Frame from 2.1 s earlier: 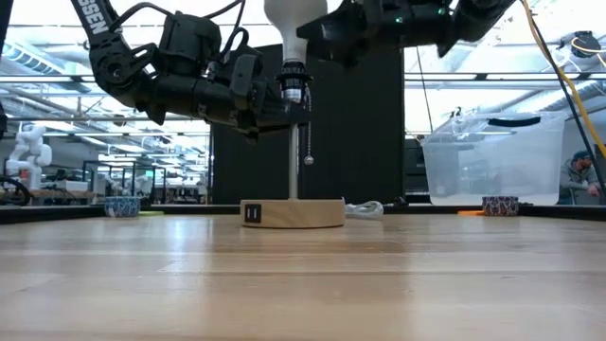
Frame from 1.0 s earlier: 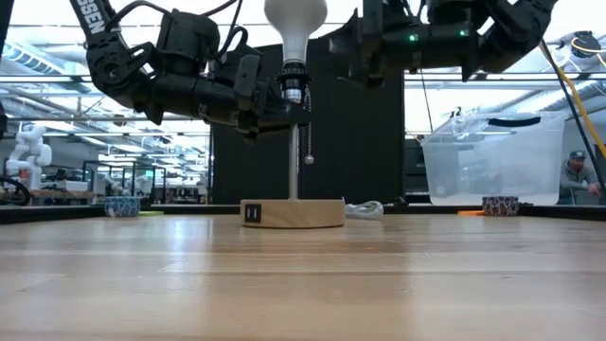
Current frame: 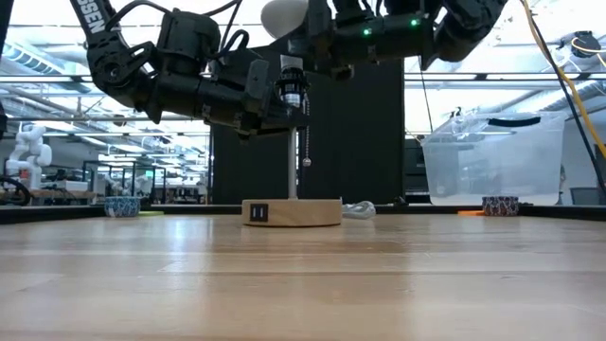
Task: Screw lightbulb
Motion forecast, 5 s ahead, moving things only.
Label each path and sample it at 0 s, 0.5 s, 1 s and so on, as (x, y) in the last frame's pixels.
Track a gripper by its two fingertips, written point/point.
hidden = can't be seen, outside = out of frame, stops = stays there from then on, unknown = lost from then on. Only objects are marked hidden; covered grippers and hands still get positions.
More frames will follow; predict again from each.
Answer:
white lightbulb: (291, 32) (290, 30) (293, 23) (296, 17) (294, 19) (296, 19) (295, 21) stops
robot's right gripper: (270, 47)/(283, 60) (273, 43)/(277, 53) (280, 29)/(277, 41) (295, 15)/(285, 33) (334, 35)/(329, 50) (338, 52)/(346, 64) (299, 50)/(314, 61) (270, 37)/(292, 47) (271, 35)/(285, 42) (272, 38)/(281, 44) (276, 38)/(277, 45)

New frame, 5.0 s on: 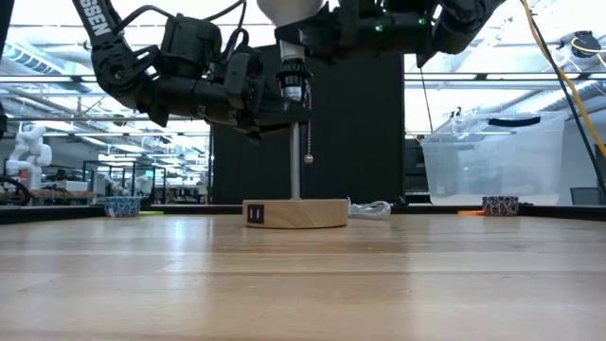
robot's right gripper: (276, 38)/(277, 45) (281, 30)/(279, 43) outside/(309, 17) (357, 42)/(346, 57) (372, 42)/(370, 65) (323, 34)/(327, 56) (300, 28)/(311, 46) (293, 29)/(305, 46) (284, 18)/(297, 37) (264, 24)/(279, 41) (267, 24)/(281, 38)

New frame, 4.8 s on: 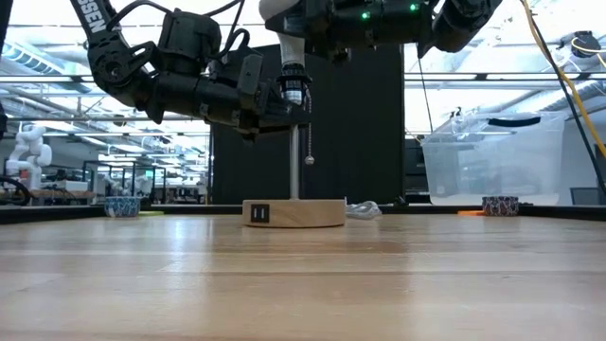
white lightbulb: (290, 27) (290, 25) (290, 16) (293, 6) (294, 5) (292, 6) (292, 20) (291, 32) (287, 34) (283, 34) (282, 30)
robot's left gripper: (304, 142)/(306, 139) (304, 143)/(305, 140) (306, 138)/(306, 135) (303, 129)/(300, 125) (303, 132)/(301, 127) (304, 135)/(302, 131) (304, 143)/(306, 141) (298, 150)/(301, 147) stops
robot's right gripper: (266, 21)/(282, 38) (267, 27)/(277, 39) (270, 13)/(270, 27) outside/(274, 9) outside/(278, 15) (338, 18)/(326, 35) (311, 64)/(312, 75) (275, 62)/(295, 71) (271, 34)/(292, 48) (263, 29)/(281, 43) (262, 34)/(271, 45)

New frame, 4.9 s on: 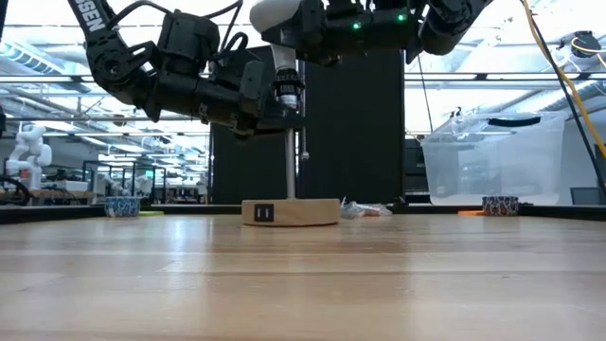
white lightbulb: (281, 32) (285, 22) (296, 8) (299, 7) (302, 6) (298, 6) (295, 6) (292, 7) (291, 7) (292, 9) (293, 14)
robot's left gripper: (300, 149)/(302, 147) (303, 145)/(303, 142) (302, 138)/(300, 134) (301, 140)/(299, 135) (303, 139)/(301, 135) (302, 138)/(300, 134) (302, 142)/(300, 138) (302, 142)/(300, 138) stops
robot's right gripper: (262, 33)/(273, 44) (266, 28)/(268, 39) (281, 2)/(272, 17) outside/(269, 12) outside/(290, 7) outside outside/(278, 10) outside/(284, 17) (311, 3)/(301, 21) (320, 38)/(315, 56) (320, 50)/(330, 75)

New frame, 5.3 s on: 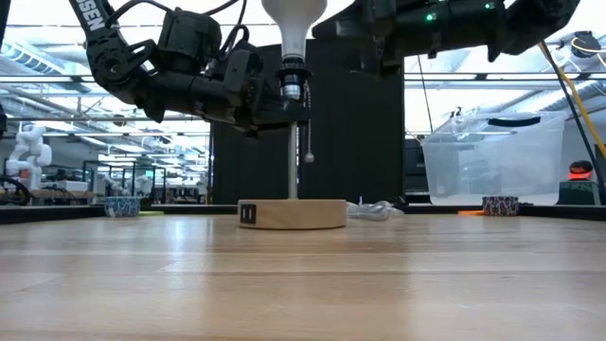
white lightbulb: (294, 18) (292, 19) (290, 21) (289, 21) (289, 18) (290, 13) (285, 7) (287, 7) (289, 7) (293, 11) (293, 18)
robot's left gripper: (304, 146)/(304, 143) (302, 148)/(304, 145) (302, 148)/(304, 146) (303, 148)/(304, 145) (304, 144)/(303, 141) (302, 142)/(300, 138) (298, 140)/(295, 135) (299, 140)/(295, 135) (301, 143)/(300, 140) (303, 147)/(303, 144) (303, 148)/(304, 146)
robot's right gripper: (312, 33)/(326, 60) (268, 35)/(295, 54) (267, 31)/(287, 44) (266, 27)/(278, 38) (265, 27)/(269, 41) (271, 22)/(269, 36) (268, 4)/(259, 23) (304, 5)/(284, 28) (327, 50)/(318, 60) (327, 82)/(330, 84) (331, 39)/(342, 59)

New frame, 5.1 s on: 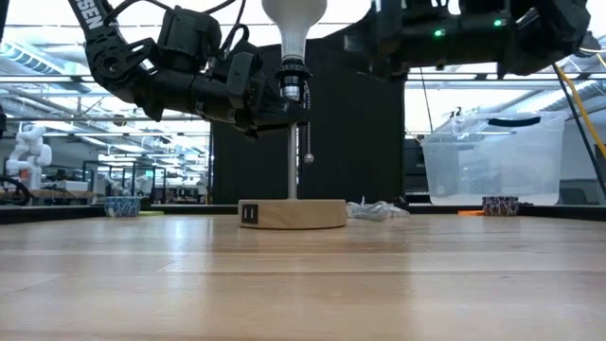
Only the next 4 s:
robot's right gripper: (322, 43)/(335, 59) (291, 31)/(306, 49) (277, 27)/(294, 43) (280, 22)/(287, 41) (285, 28)/(286, 42) (279, 21)/(274, 37) (295, 15)/(286, 36) (323, 69)/(319, 83) (311, 47)/(327, 60)

